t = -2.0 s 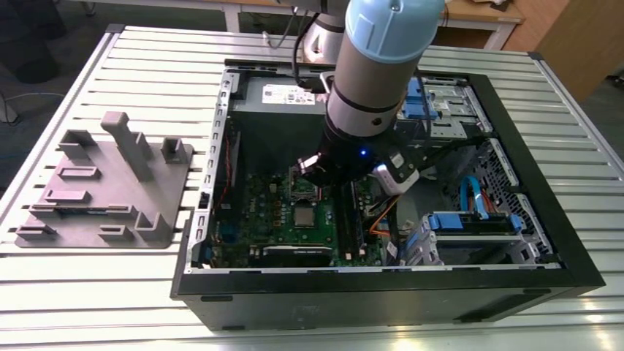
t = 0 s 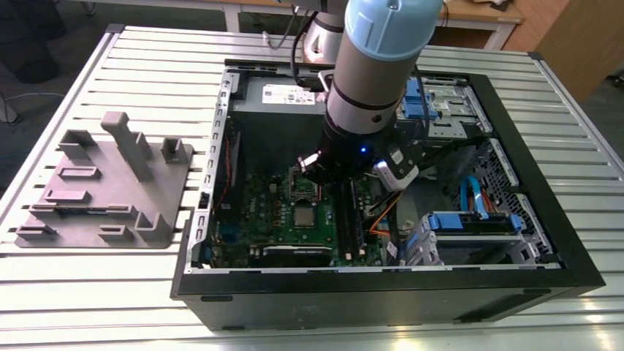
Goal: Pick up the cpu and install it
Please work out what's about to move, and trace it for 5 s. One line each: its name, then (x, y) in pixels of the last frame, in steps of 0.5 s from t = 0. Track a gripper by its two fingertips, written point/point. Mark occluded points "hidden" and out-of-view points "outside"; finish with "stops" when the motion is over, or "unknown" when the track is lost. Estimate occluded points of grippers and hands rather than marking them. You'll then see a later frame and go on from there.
gripper: (336, 197)/(335, 197) (336, 197)/(335, 197) (335, 195)/(335, 195) (335, 192)/(334, 192) (334, 190)/(334, 190) (334, 188)/(334, 188) (334, 189)/(333, 189) (334, 187)/(334, 187) (335, 185)/(335, 185) stops

